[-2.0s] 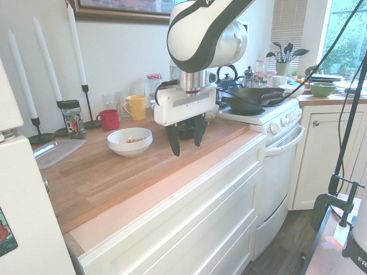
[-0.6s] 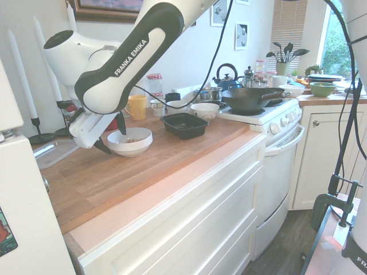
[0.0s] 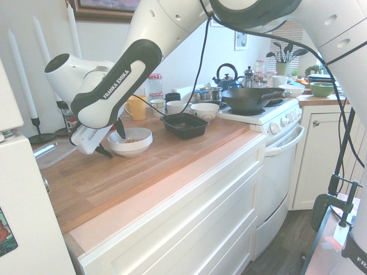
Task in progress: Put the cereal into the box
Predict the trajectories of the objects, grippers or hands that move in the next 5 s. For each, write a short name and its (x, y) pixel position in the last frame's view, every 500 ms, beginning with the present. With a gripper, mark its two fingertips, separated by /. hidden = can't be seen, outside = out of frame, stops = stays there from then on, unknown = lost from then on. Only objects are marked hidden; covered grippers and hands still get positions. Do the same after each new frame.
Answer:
white bowl: (130, 142) (131, 141) (134, 139) (136, 135) (134, 130) (133, 122) (139, 109) (146, 103) (151, 101) (156, 101) (157, 104)
robot gripper: (112, 158)/(124, 139) (117, 154)/(128, 138) (122, 151)/(127, 137) (125, 148)/(126, 135) (122, 142)/(123, 129) (120, 133)/(122, 120) (123, 117)/(126, 105) (129, 108)/(134, 97) (134, 104)/(140, 94) (139, 102)/(147, 93) (141, 101)/(150, 93)

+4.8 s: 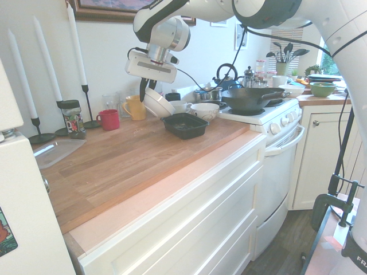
white bowl: (158, 103) (155, 105) (155, 105) (156, 102) (156, 101) (156, 101) (157, 101) (160, 100) (162, 100) (163, 99) (160, 95)
cereal pieces: hidden hidden hidden (166, 116) (168, 119) (171, 122) (173, 123) (174, 124) (175, 125) stops
robot gripper: (142, 102)/(150, 93) (140, 100)/(150, 93) (141, 96)/(152, 92) (143, 92)/(155, 89) (145, 89)/(156, 88) (145, 88)/(157, 88) (147, 87)/(159, 87) (151, 85)/(162, 86) (154, 84)/(165, 86) (157, 82)/(167, 85) (154, 78)/(165, 81)

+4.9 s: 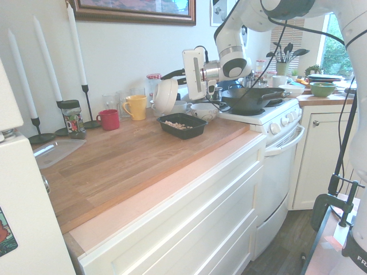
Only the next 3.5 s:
white bowl: (165, 96) (142, 90) (124, 108) (120, 118) (124, 131) (126, 136) stops
robot gripper: (161, 78)/(171, 83) (129, 76)/(143, 74) (104, 107)/(114, 96) (103, 124)/(108, 112) (110, 142)/(113, 129) (114, 149)/(116, 135) (112, 150)/(118, 137) (104, 144)/(118, 132)

